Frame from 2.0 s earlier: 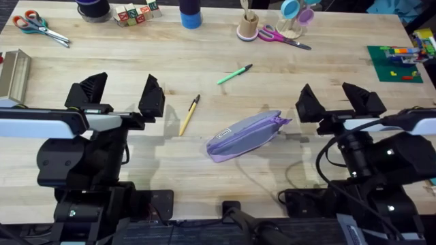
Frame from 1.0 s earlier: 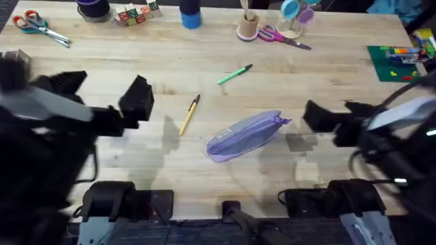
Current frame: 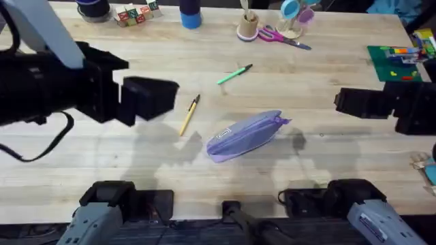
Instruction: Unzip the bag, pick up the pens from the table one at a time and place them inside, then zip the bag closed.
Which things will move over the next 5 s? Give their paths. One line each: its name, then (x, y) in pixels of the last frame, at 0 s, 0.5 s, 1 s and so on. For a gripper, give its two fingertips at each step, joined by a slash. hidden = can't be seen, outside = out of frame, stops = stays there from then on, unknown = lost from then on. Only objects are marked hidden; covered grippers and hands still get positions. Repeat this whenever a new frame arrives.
robot's left gripper: (130, 63)/(172, 81) (172, 124)/(190, 172) (177, 108)/(191, 162) (181, 109)/(193, 157) (190, 113)/(201, 152) (199, 118)/(207, 153) (211, 115)/(217, 147) (221, 122)/(227, 144) (222, 126)/(225, 139) (226, 135)/(226, 135) (226, 135)/(226, 135)
robot's right gripper: (341, 98)/(385, 101) (341, 99)/(385, 101) (341, 99)/(385, 100) (341, 99)/(385, 100) (341, 99)/(385, 100) (341, 99)/(385, 100) (341, 99)/(385, 100) (341, 99)/(385, 100) (341, 99)/(385, 100) (341, 99)/(385, 100) (327, 114)/(364, 86)

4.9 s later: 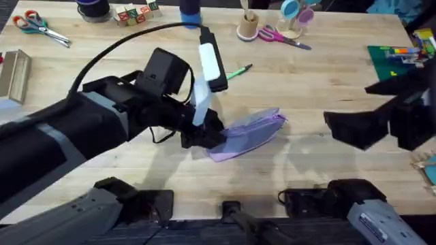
robot's right gripper: (328, 112)/(367, 89) (324, 115)/(351, 72) (325, 132)/(334, 82) (320, 133)/(326, 82) (310, 133)/(309, 87) (297, 131)/(292, 93) (290, 132)/(283, 101) (281, 134)/(272, 108) (276, 120)/(276, 120) (279, 120)/(279, 120) (281, 110)/(281, 110)

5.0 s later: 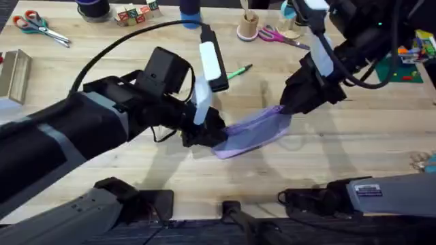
purple and grey zippered pencil bag: (252, 133) (257, 129) (252, 128) (249, 131) (247, 133) (247, 134) (248, 136) (248, 141) (248, 143) (249, 144) (250, 140)
robot's right gripper: (281, 110)/(281, 110) (283, 104)/(283, 104) (269, 105)/(269, 105) (245, 114)/(245, 114) (239, 125)/(239, 125) (235, 129)/(235, 129) (232, 124)/(232, 124) (223, 135)/(223, 135) (221, 138)/(221, 138) (221, 136)/(221, 136) (258, 164)/(230, 122)

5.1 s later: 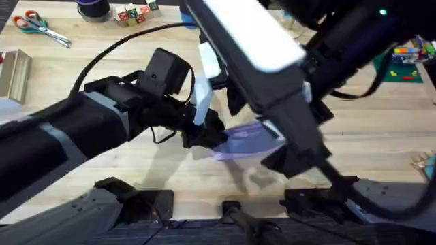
robot's right gripper: (261, 162)/(233, 118) (271, 157)/(245, 114) (294, 126)/(286, 77) (319, 134)/(332, 87) (304, 134)/(315, 93) (299, 116)/(327, 102) (308, 111)/(347, 102) (305, 131)/(341, 121) (283, 141)/(315, 140) (274, 138)/(304, 138) (267, 135)/(295, 134)

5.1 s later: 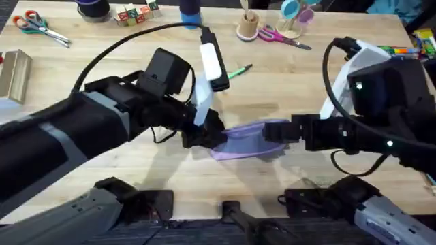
purple and grey zippered pencil bag: (249, 140) (249, 140) (248, 138) (248, 138) (253, 135) (260, 131) (263, 128) (264, 126) (264, 126) (258, 124) (244, 121)
robot's right gripper: (266, 132)/(294, 132) (262, 128)/(287, 128) (271, 130)/(275, 130) (274, 129)/(274, 129) (281, 125)/(281, 125) (288, 116)/(288, 116) (292, 110)/(292, 110) (294, 106)/(294, 106) (294, 104)/(294, 104) (292, 101)/(292, 101) (266, 101)/(266, 101)

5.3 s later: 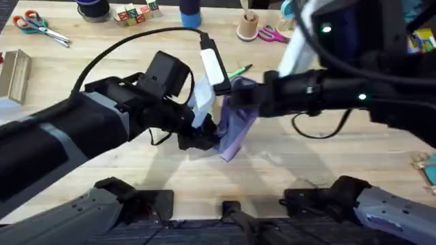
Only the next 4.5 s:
purple and grey zippered pencil bag: (236, 120) (240, 124) (244, 128) (249, 131) (245, 129) stops
robot's left gripper: (220, 136)/(220, 136) (219, 137)/(219, 137) (221, 136)/(221, 136) (224, 135)/(224, 135) (224, 135)/(224, 135) (223, 134)/(223, 134) (222, 128)/(222, 128) stops
robot's right gripper: (232, 103)/(233, 103) (228, 105)/(228, 105) (212, 107)/(243, 104) (251, 107)/(282, 105) (320, 58)/(357, 63) (326, 55)/(365, 61) (293, 83)/(331, 66) (285, 86)/(315, 41) (272, 112)/(274, 67) (269, 110)/(266, 71)

